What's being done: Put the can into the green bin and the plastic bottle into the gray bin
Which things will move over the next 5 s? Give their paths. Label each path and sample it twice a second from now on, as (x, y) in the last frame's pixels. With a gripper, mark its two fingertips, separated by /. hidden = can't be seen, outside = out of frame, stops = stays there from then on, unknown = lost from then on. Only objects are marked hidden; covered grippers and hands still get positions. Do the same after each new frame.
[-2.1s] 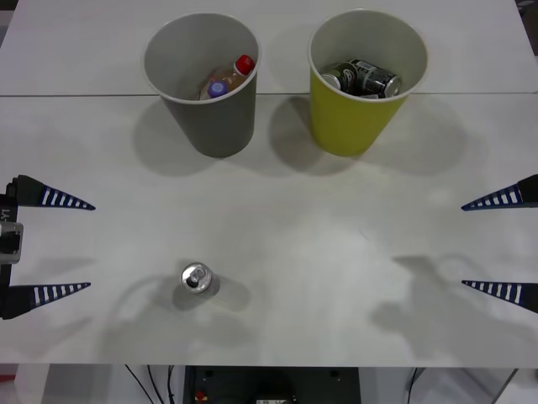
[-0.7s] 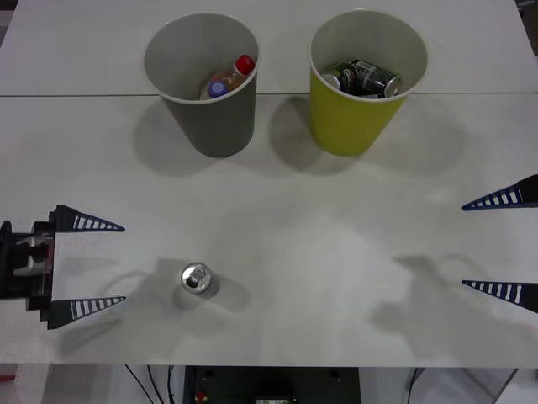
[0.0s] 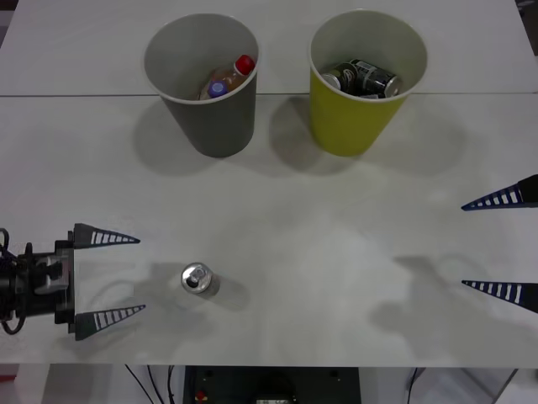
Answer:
black Pepsi can: (200, 280) (200, 280) (200, 280) (200, 280) (200, 280) (199, 277) (197, 272) (190, 250) (190, 220) (199, 172) (232, 103)
robot's left gripper: (141, 305)/(137, 245) (160, 310)/(151, 252) (186, 307)/(173, 252) (210, 302)/(194, 249) (223, 297)/(206, 246) (220, 285)/(212, 258) (215, 273)/(214, 269) (206, 251)/(205, 247) (207, 221)/(206, 217) (209, 180)/(208, 176) (245, 106)/(242, 102)

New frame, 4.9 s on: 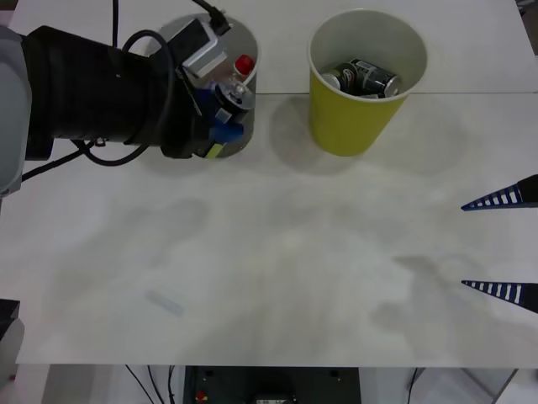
black Pepsi can: (223, 119) (257, 59) (284, 17) (313, 2) (343, 24) (369, 12) (376, 45) (364, 65) (357, 66) stops
robot's left gripper: (233, 122)/(231, 118) (268, 61)/(266, 57) (294, 3)/outside outside (353, 21)/(350, 18) outside (406, 10)/outside (360, 20)/outside (262, 46)/(236, 6) (179, 87)/(168, 33) (126, 154)/(123, 89)

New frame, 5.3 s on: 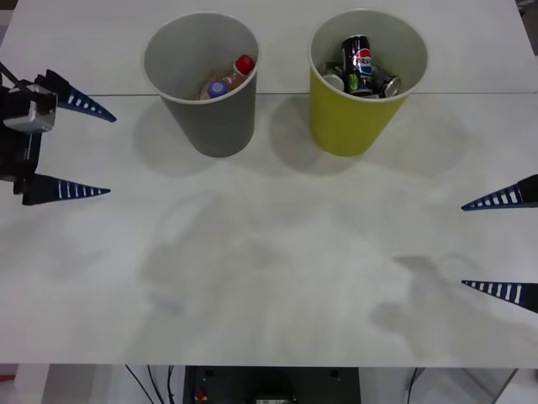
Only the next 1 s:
robot's left gripper: (104, 189)/(109, 124) (81, 230)/(92, 166) (66, 253)/(76, 188)

